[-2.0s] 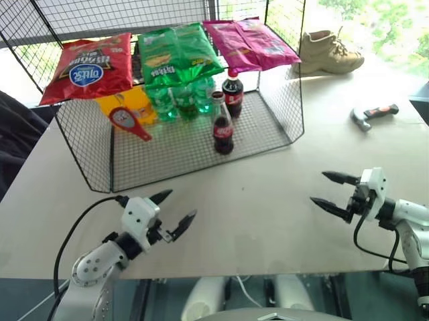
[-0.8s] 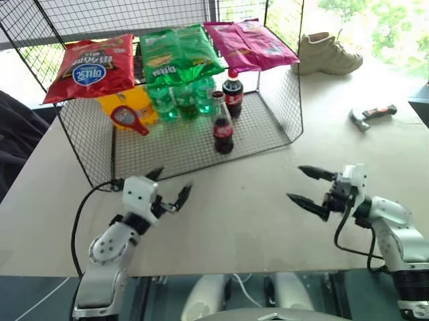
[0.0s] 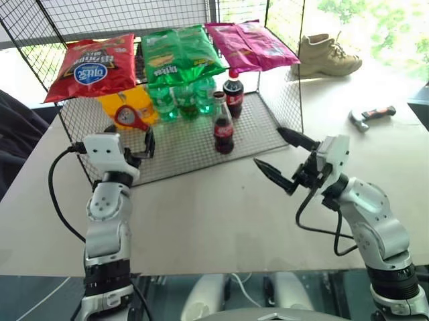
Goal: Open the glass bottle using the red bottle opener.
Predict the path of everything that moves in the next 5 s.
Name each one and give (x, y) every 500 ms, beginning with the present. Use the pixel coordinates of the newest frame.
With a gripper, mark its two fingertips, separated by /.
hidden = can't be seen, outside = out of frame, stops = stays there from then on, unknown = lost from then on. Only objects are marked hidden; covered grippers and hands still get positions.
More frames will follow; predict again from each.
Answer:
red bottle opener: (131, 118) (130, 118) (135, 116) (139, 114) (176, 134) (219, 158) (237, 175) (240, 179) (242, 186) (289, 151) (312, 128)
left gripper: (113, 125)/(150, 126) (111, 117)/(143, 114) (124, 118)/(138, 116) (133, 119)/(138, 118) (168, 137)/(173, 137) (209, 159)/(214, 160) (227, 172)/(231, 174) (231, 175)/(235, 178) (225, 173)/(236, 185) (203, 129)/(222, 142) (207, 110)/(232, 123)
right gripper: (277, 128)/(253, 159) (277, 131)/(253, 160) (276, 131)/(253, 160) (276, 131)/(252, 160) (268, 148)/(248, 177) (259, 168)/(243, 198) (242, 191)/(241, 210) (245, 201)/(244, 206) (246, 206)/(245, 211) (287, 170)/(283, 173) (306, 145)/(302, 148)

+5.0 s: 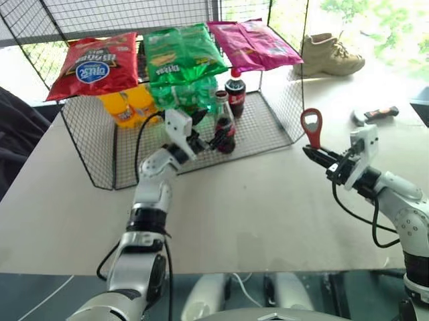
red bottle opener: (312, 128) (318, 121) (318, 120) (321, 117) (320, 117) (319, 118) (316, 120) (315, 120) (314, 120) (306, 122) (259, 112)
glass cola bottle: (225, 124) (222, 120) (223, 124) (230, 149) (231, 154) stops
metal bottle cap: (221, 94) (217, 89) (218, 94) (229, 119) (230, 127) stops
left gripper: (207, 110)/(232, 123) (216, 115)/(236, 127) (216, 118)/(236, 131) (225, 142)/(245, 160) (223, 142)/(247, 166) (224, 127)/(247, 151) (225, 124)/(250, 148) (226, 124)/(252, 147) (227, 123)/(253, 145) (228, 126)/(250, 139) (227, 128)/(247, 138)
right gripper: (306, 145)/(302, 148) (311, 139)/(306, 142) (311, 138)/(306, 140) (314, 134)/(309, 137) (313, 134)/(308, 136) (312, 135)/(308, 138) (310, 136)/(305, 138) (309, 136)/(304, 138) (308, 136)/(303, 139) (302, 138)/(297, 141) (269, 120)/(261, 124)

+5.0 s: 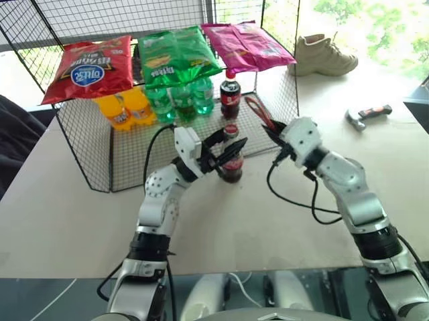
red bottle opener: (259, 112) (242, 131) (237, 128) (235, 129) (233, 129) (234, 128) (234, 129) (233, 129) (233, 130) (239, 125) (241, 122)
left gripper: (227, 128)/(247, 138) (227, 128)/(247, 138) (223, 127)/(243, 136) (222, 128)/(246, 140) (222, 130)/(255, 150) (223, 132)/(252, 146) (223, 132)/(247, 140) (222, 132)/(247, 140) (222, 132)/(247, 139) (226, 131)/(251, 139) (227, 130)/(252, 138)
right gripper: (269, 120)/(261, 124) (255, 125)/(253, 134) (248, 122)/(247, 132) (246, 122)/(246, 132) (245, 120)/(245, 130) (246, 120)/(246, 130) (245, 120)/(245, 130) (244, 120)/(244, 130) (243, 120)/(244, 130) (249, 112)/(250, 121) (251, 104)/(251, 112)

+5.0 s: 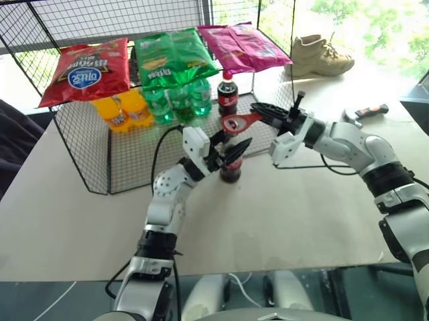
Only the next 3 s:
red bottle opener: (241, 122) (238, 117) (251, 99) (262, 102) (271, 110) (278, 129) (283, 166)
metal bottle cap: (231, 125) (230, 122) (231, 126) hidden hidden (188, 159) (188, 159)
left gripper: (227, 130)/(252, 138) (225, 130)/(250, 139) (224, 130)/(249, 139) (223, 130)/(253, 148) (222, 133)/(248, 153) (213, 156)/(235, 176) (194, 172)/(215, 190)
right gripper: (251, 104)/(251, 112) (249, 99)/(249, 107) (263, 85)/(260, 94) (274, 94)/(271, 102) (282, 106)/(280, 114) (286, 129)/(281, 135) (286, 176)/(280, 181)

